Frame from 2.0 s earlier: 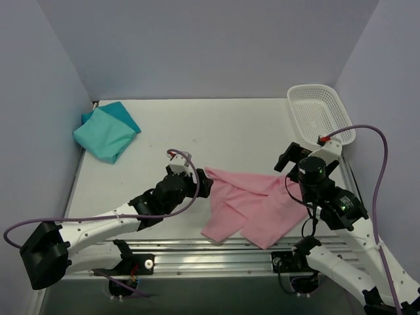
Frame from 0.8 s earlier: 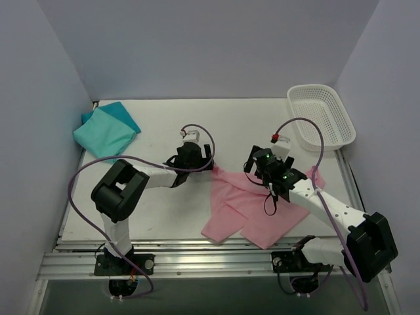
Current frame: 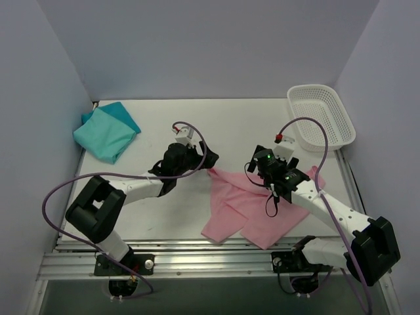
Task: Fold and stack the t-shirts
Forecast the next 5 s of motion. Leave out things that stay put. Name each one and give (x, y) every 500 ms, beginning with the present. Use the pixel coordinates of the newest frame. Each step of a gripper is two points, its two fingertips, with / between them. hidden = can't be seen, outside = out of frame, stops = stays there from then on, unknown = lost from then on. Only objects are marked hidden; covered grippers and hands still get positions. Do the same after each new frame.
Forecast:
pink t-shirt: (259, 204) (259, 204) (259, 204) (226, 177) (207, 160) (205, 157) (204, 157) (200, 157) (197, 158) (198, 163) (201, 163)
left gripper: (203, 142)/(219, 157) (208, 153)/(219, 168) (214, 165)/(217, 168) (193, 129)/(195, 132) (173, 93)/(187, 107) (159, 109)/(173, 123) (150, 130)/(165, 143) (143, 133)/(160, 146) (141, 140)/(159, 152) (142, 142)/(161, 154) (149, 151)/(166, 165)
right gripper: (249, 171)/(264, 177) (250, 171)/(265, 178) (251, 171)/(266, 178) (249, 173)/(264, 180) (244, 174)/(260, 181) (216, 178)/(232, 183) (171, 185)/(187, 187) (165, 188)/(178, 190) (174, 190)/(180, 192) (178, 189)/(182, 192) (192, 187)/(196, 189)

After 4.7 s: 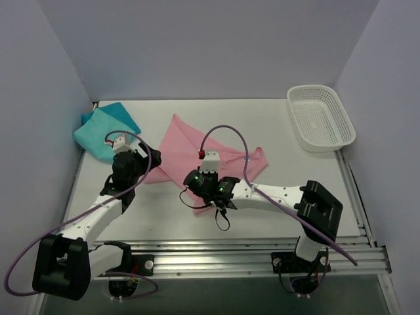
pink t-shirt: (201, 163) (202, 163) (202, 163) (202, 162) (201, 161) (201, 161) (202, 161) (203, 160) (217, 164) (229, 179) (218, 197)
left gripper: (142, 142)/(161, 154) (155, 159)/(170, 176) (150, 153)/(163, 167) (137, 145)/(152, 156) (131, 152)/(147, 162) (140, 161)/(151, 169) (145, 166)/(150, 170) (149, 166)/(151, 168) (146, 150)/(148, 152) (119, 131)/(122, 133) (130, 129)/(133, 131)
right gripper: (187, 186)/(190, 188) (197, 188)/(201, 190) (212, 185)/(215, 187) (225, 182)/(228, 184) (230, 181)/(234, 183) (234, 179)/(237, 181) (237, 178)/(240, 180) (245, 174)/(249, 176) (277, 163)/(280, 164) (324, 145)/(327, 146) (299, 136)/(302, 137)

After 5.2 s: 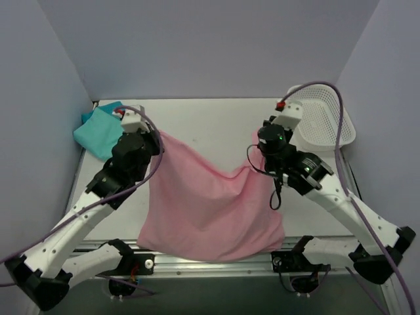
pink t-shirt: (210, 209) (211, 200) (206, 178) (199, 171) (199, 171) (204, 165) (217, 153) stops
left gripper: (158, 132)/(161, 134) (172, 142)/(174, 144) (156, 115)/(161, 120) (145, 90)/(161, 109) (160, 108)/(174, 129) (164, 115)/(178, 137) (162, 115)/(177, 137) (163, 116)/(178, 139) (159, 134)/(176, 154) (161, 134)/(178, 154) (164, 138)/(180, 158)
right gripper: (259, 136)/(262, 138) (247, 144)/(250, 145) (241, 127)/(247, 128) (241, 119)/(256, 123) (237, 125)/(246, 128) (236, 118)/(240, 120) (231, 116)/(246, 123) (219, 149)/(234, 156) (228, 169)/(243, 176) (239, 197)/(254, 202) (241, 223)/(257, 226)

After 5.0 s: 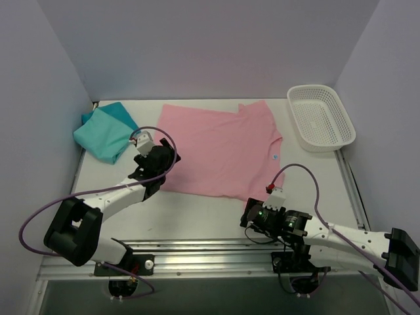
pink t-shirt: (217, 153) (217, 153) (217, 153) (217, 153) (218, 153) (222, 158) (226, 164) (226, 165) (226, 165) (227, 165) (227, 161)
left gripper: (164, 138)/(180, 159) (164, 140)/(181, 160) (164, 141)/(181, 162) (165, 142)/(181, 162) (165, 142)/(182, 162) (166, 142)/(182, 162) (167, 141)/(183, 162) (171, 136)/(187, 157) (172, 121)/(186, 141) (174, 113)/(187, 131) (171, 112)/(184, 130)
right gripper: (241, 225)/(257, 228) (234, 216)/(249, 221) (233, 208)/(244, 212) (238, 203)/(243, 205) (251, 204)/(255, 206) (264, 210)/(268, 213) (261, 200)/(273, 210) (252, 176)/(263, 185) (255, 133)/(266, 137) (264, 125)/(271, 128) (261, 120)/(264, 121)

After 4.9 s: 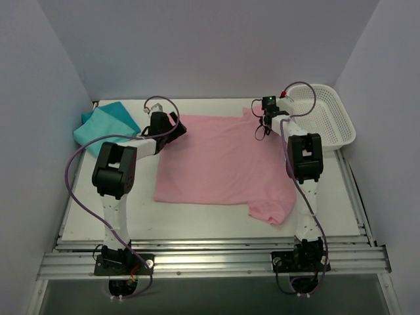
left gripper: (173, 112)/(186, 130) (165, 111)/(179, 129) (152, 95)/(168, 113) (153, 120)/(172, 133) (162, 162)/(179, 177) (162, 179)/(178, 198) stops
right gripper: (262, 121)/(265, 122) (257, 116)/(260, 118) (254, 106)/(264, 113) (262, 126)/(276, 136) (252, 166)/(266, 174) (238, 180)/(251, 190) (242, 191)/(255, 201) (235, 204)/(247, 212) (233, 212)/(243, 219) (236, 209)/(246, 216) (242, 198)/(253, 208)

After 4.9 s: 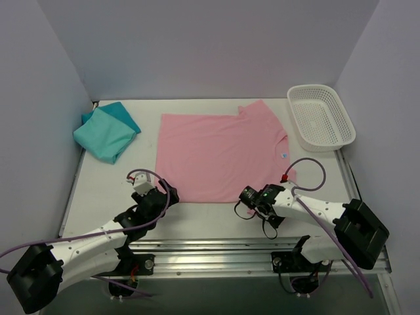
pink t-shirt: (227, 159) (227, 159) (227, 159) (227, 159) (227, 159) (226, 159) (224, 158) (221, 155) (219, 150) stops
left gripper: (162, 179)/(178, 197) (161, 179)/(178, 197) (159, 179)/(177, 198) (155, 179)/(177, 198) (163, 184)/(177, 197) (171, 189)/(178, 195) (175, 187)/(178, 190) (171, 178)/(174, 180) (164, 167)/(167, 169) (165, 158)/(167, 160) (165, 153)/(168, 155)
right gripper: (241, 198)/(253, 208) (245, 199)/(256, 210) (247, 199)/(257, 210) (247, 198)/(257, 208) (251, 199)/(258, 206) (254, 200)/(258, 204) (248, 190)/(251, 192) (239, 168)/(242, 171) (236, 148)/(239, 151) (233, 137)/(236, 140) (227, 133)/(230, 136)

